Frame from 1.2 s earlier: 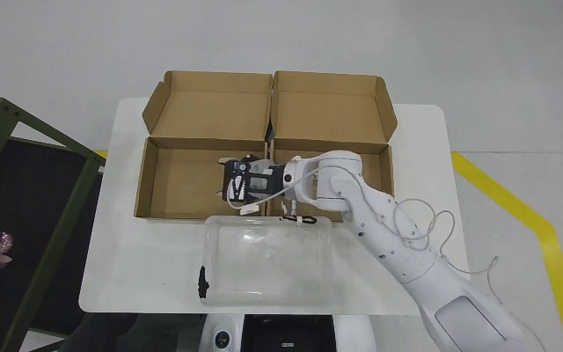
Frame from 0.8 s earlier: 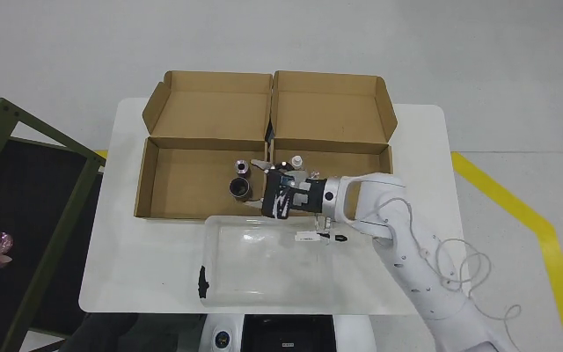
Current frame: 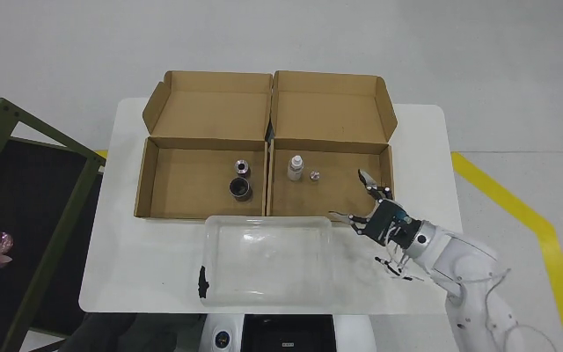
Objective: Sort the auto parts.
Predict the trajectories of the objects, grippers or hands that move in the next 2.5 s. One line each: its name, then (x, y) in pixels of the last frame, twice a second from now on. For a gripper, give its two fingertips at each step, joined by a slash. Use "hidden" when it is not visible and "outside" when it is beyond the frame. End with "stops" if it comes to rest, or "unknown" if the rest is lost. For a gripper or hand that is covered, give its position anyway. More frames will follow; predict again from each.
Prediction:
robot's right gripper: (329, 215)/(358, 171) (364, 225)/(404, 183) (365, 231)/(412, 187) stops

